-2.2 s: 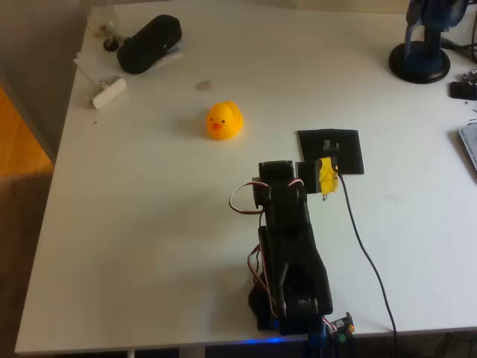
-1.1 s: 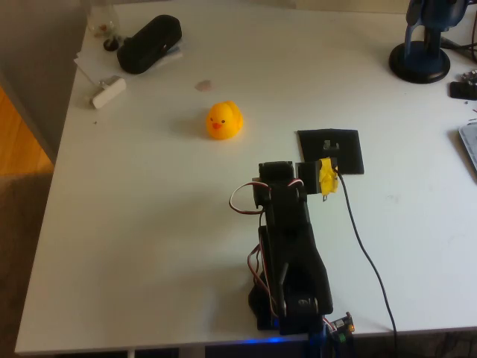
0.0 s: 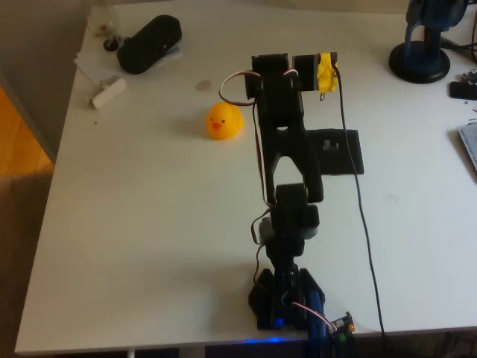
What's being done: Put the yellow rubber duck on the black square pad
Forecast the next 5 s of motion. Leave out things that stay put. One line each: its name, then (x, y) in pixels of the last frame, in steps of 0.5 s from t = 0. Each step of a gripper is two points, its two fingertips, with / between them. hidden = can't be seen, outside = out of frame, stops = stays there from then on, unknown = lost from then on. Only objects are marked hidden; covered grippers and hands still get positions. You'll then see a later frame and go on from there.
black robot gripper: (271, 84)/(271, 89) (264, 95)/(267, 99) (247, 101)/(252, 104) (228, 107)/(238, 111) (222, 118)/(243, 125) (221, 121)/(254, 131) (216, 111)/(255, 123) (214, 109)/(255, 122) (213, 107)/(253, 120) (212, 109)/(252, 122) (212, 112)/(252, 125)

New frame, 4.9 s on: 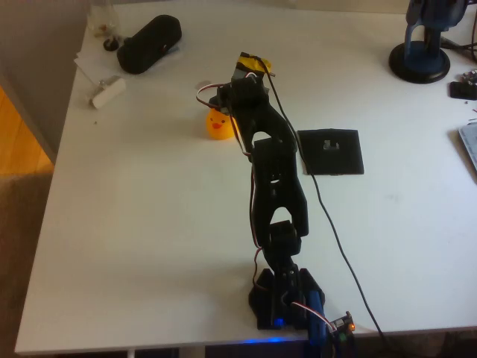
yellow rubber duck: (224, 121) (226, 121) (230, 121) (233, 121) (233, 112) (251, 110) (280, 115) (322, 135) (343, 139) (339, 139) (334, 141)
black robot gripper: (212, 112)/(252, 125) (213, 114)/(251, 127) (218, 115)/(251, 127) (223, 117)/(251, 127) (223, 108)/(251, 118) (240, 104)/(268, 116) (270, 107)/(297, 122) (313, 126)/(337, 145) (335, 130)/(356, 150) (331, 130)/(351, 149) (326, 131)/(346, 151)

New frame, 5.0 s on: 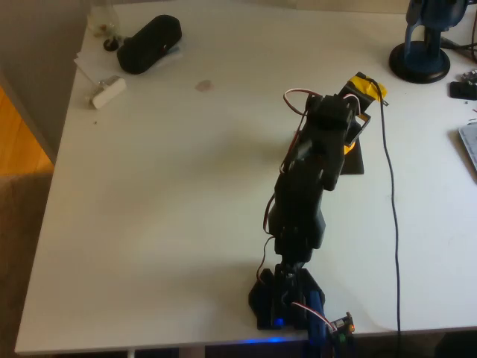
black robot gripper: (326, 131)/(346, 151) (325, 134)/(345, 154) (313, 127)/(344, 154) (309, 128)/(341, 155) (304, 130)/(337, 156) (294, 124)/(314, 146) (282, 116)/(286, 132) (277, 111)/(278, 117) (277, 140)/(277, 146) (277, 143)/(277, 148) (277, 147)/(277, 152)

